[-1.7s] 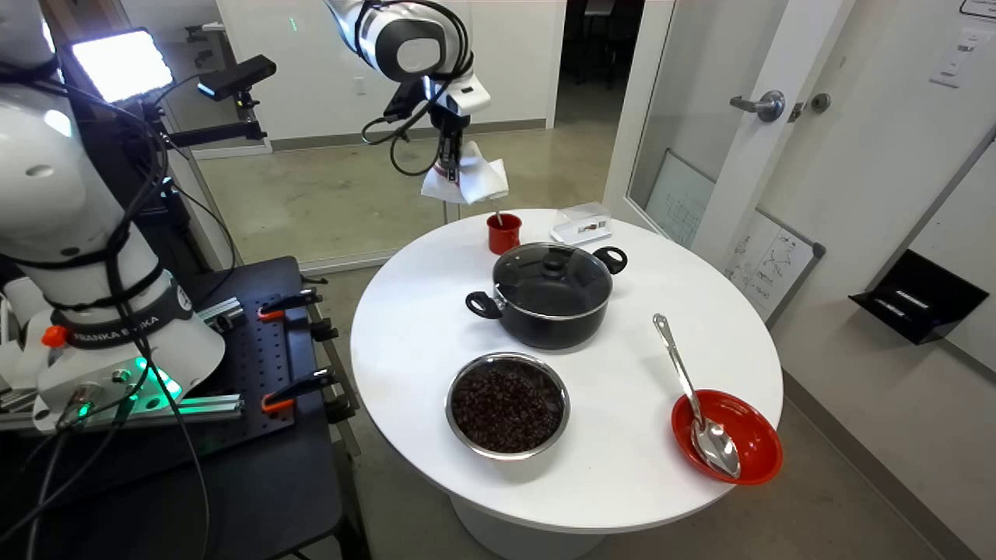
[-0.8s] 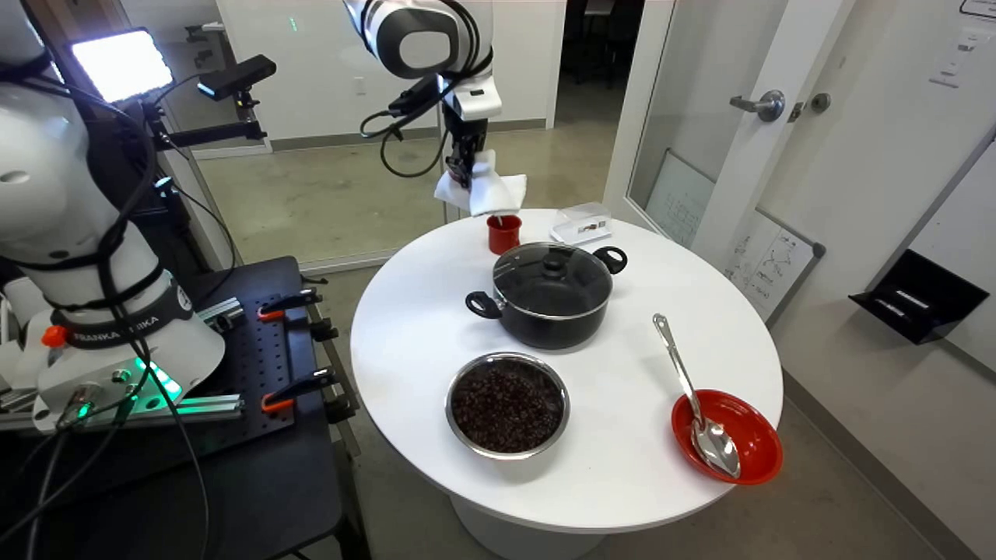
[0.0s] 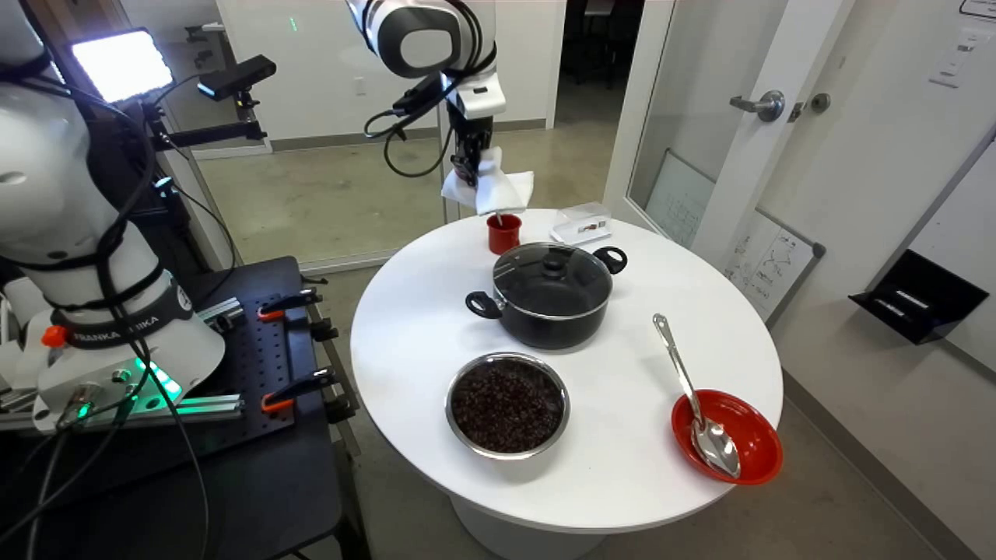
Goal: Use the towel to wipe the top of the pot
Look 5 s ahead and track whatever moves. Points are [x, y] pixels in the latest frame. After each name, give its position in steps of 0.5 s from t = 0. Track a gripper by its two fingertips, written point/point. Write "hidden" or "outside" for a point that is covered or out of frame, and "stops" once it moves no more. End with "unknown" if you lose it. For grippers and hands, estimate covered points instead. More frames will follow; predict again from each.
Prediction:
white towel with red stripes: [489, 185] [502, 222] [516, 252] [520, 268] [516, 259] [519, 261] [530, 271] [539, 290] [549, 296] [561, 300] [574, 298]
gripper: [475, 186]/[478, 182] [489, 219]/[493, 216] [501, 244]/[505, 242] [503, 270]/[507, 269] [504, 254]/[507, 252] [503, 258]/[506, 256] [513, 271]/[516, 270] [519, 292]/[523, 291] [537, 302]/[542, 301] [546, 297]/[552, 296] [557, 295]/[562, 295]

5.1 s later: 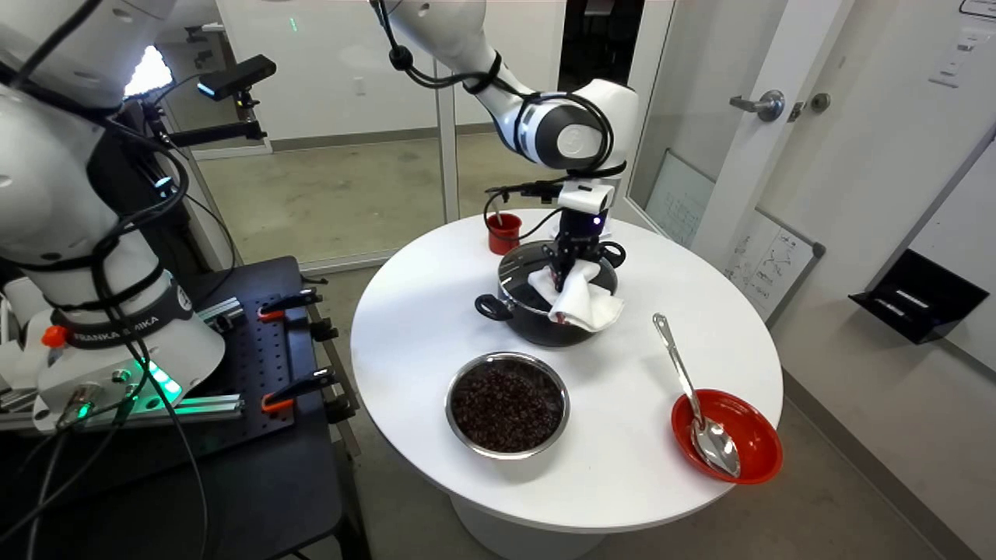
white towel with red stripes: [577, 297] [588, 293] [599, 282] [605, 275] [605, 260] [599, 246] [590, 238] [577, 233] [561, 233] [540, 236] [530, 242]
gripper: [562, 294]/[567, 294] [572, 291]/[577, 291] [585, 280]/[590, 278] [592, 274]/[597, 273] [595, 263]/[600, 261] [585, 248]/[589, 245] [578, 241]/[581, 238] [557, 238]/[560, 236] [546, 237]/[549, 236] [525, 237]/[528, 236] [513, 243]/[516, 243]

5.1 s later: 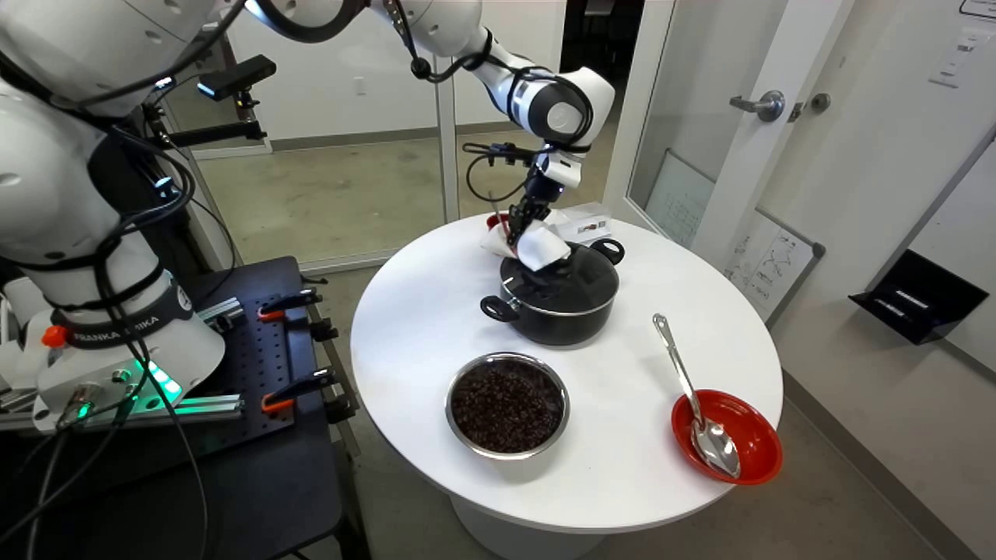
white towel with red stripes: [528, 244] [528, 256] [531, 246] [537, 224] [543, 203] [531, 206] [486, 213] [445, 215] [439, 218] [435, 228] [431, 239]
gripper: [511, 248]/[515, 247] [515, 261]/[518, 261] [505, 267]/[508, 267] [521, 275]/[524, 276] [533, 215]/[537, 214] [522, 210]/[525, 207] [475, 214]/[478, 211] [435, 217]/[436, 214] [428, 219]/[429, 216] [427, 222]/[427, 219] [421, 241]/[421, 238]

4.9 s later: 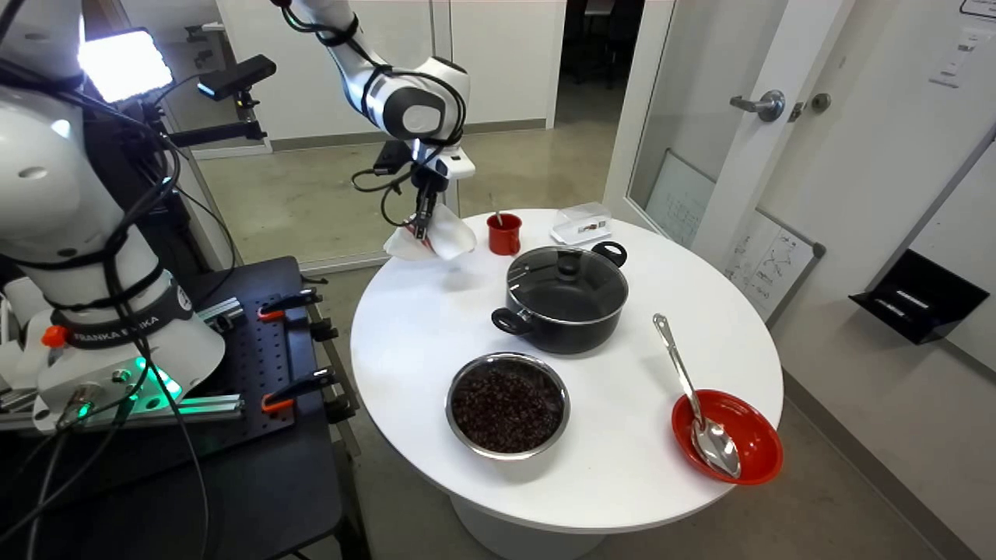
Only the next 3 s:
white towel with red stripes: [431, 236] [430, 255] [431, 261] [432, 268] [430, 278] stops
gripper: [420, 238]/[421, 235] [419, 256]/[419, 253] [420, 260]/[420, 257] [420, 268]/[421, 264] [415, 273]/[418, 260] [404, 227]/[411, 213] [426, 165]/[439, 145]

